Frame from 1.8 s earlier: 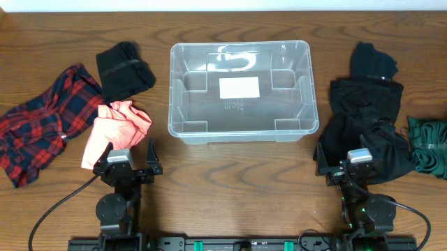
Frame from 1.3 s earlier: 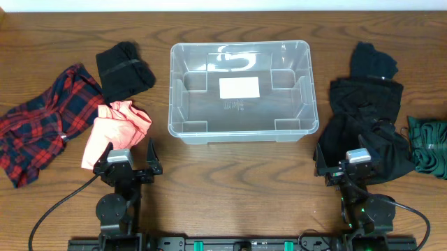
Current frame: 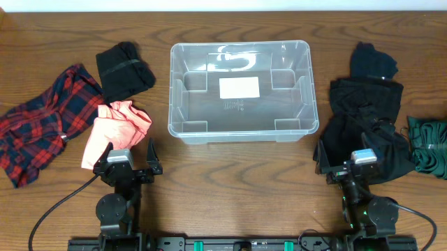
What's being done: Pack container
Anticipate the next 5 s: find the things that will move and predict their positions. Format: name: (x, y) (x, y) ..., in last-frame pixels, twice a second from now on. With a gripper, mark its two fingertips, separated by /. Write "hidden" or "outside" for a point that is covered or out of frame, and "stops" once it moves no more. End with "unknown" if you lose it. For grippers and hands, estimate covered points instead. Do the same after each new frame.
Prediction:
large black garment: (364, 132) (364, 132) (364, 132) (364, 132) (364, 132) (364, 132) (364, 132) (364, 132) (367, 129) (373, 115) (370, 70)
robot's right gripper: (321, 139)/(362, 134) (373, 118)/(427, 123) (410, 97)/outside (431, 103)/outside (389, 98)/(423, 102) (385, 107)/(419, 113) (371, 119)/(397, 126) (374, 120)/(387, 123) (378, 121)/(379, 121) (391, 97)/(393, 98) (388, 57)/(389, 58)

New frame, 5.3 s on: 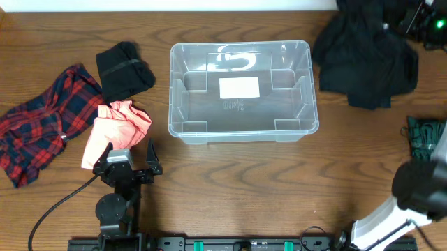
large black garment: (366, 43) (310, 39) (257, 49) (231, 62) (229, 73) (227, 76) (225, 80) (225, 85) stops
robot's right gripper: (392, 11)/(393, 11) (321, 4)/(323, 4) (264, 24)/(265, 24) (233, 44)/(235, 44) (236, 57)/(237, 57) (232, 64)/(234, 65) (233, 71)/(235, 72) (233, 76)/(235, 77) (231, 80)/(252, 76) (241, 57)/(255, 51) (232, 56)/(232, 56)

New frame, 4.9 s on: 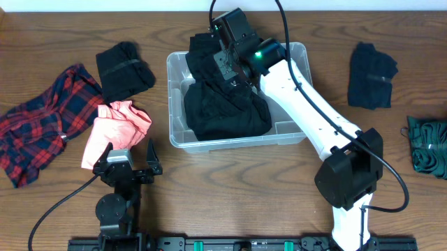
large black garment: (226, 88) (226, 93) (224, 93) (224, 93) (224, 93) (224, 93) (224, 93) (224, 94) stops
robot's right gripper: (232, 55)/(232, 55) (227, 78)/(227, 78) (227, 79)/(227, 79) (231, 61)/(231, 61) (234, 117)/(235, 117) (231, 110)/(231, 110) (217, 55)/(217, 55) (217, 72)/(217, 72) (216, 73)/(217, 71) (325, 37)/(337, 34) (429, 77)/outside

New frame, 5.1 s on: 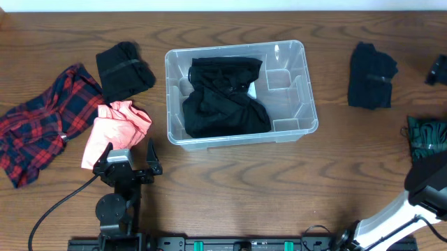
green folded garment: (430, 147) (430, 147) (430, 147) (429, 146) (422, 137) (377, 77) (308, 37) (278, 40) (276, 51) (278, 62) (276, 70)
robot's right gripper: (436, 84)/outside (433, 113)/outside (417, 147)/outside (412, 143)/(435, 150) (420, 143)/(421, 144) (379, 73)/(380, 73) (298, 38)/(299, 37) (286, 43)/(288, 43) (268, 57)/(269, 57) (273, 69)/(274, 69) (266, 75)/(267, 75)

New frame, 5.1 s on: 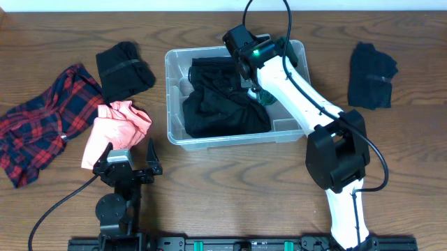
green folded garment: (275, 71) (273, 77) (271, 79) (270, 79) stops
robot's right gripper: (265, 75)/(267, 75) (247, 78)/(279, 73) (242, 65)/(274, 56) (250, 68)/(273, 61) (282, 65)/(282, 65) (279, 66)/(279, 66) (265, 60)/(265, 60) (257, 67)/(260, 66) (306, 36)/(324, 34) (412, 73)/(444, 86) (385, 87)/(412, 96)

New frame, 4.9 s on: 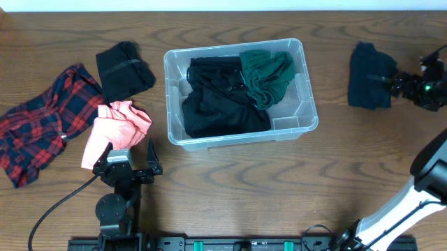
navy folded garment: (372, 76) (372, 76) (372, 75) (381, 70) (357, 45) (315, 44) (272, 49) (270, 61) (273, 98) stops
robot's right gripper: (389, 87)/(416, 97) (373, 86)/(399, 91) (375, 87)/(382, 88) (389, 78)/(389, 78) (367, 45)/(367, 45) (307, 51)/(308, 51) (282, 55)/(283, 55) (278, 66)/(278, 66) (277, 104)/(278, 104) (283, 104)/(284, 103) (281, 112)/(296, 109)

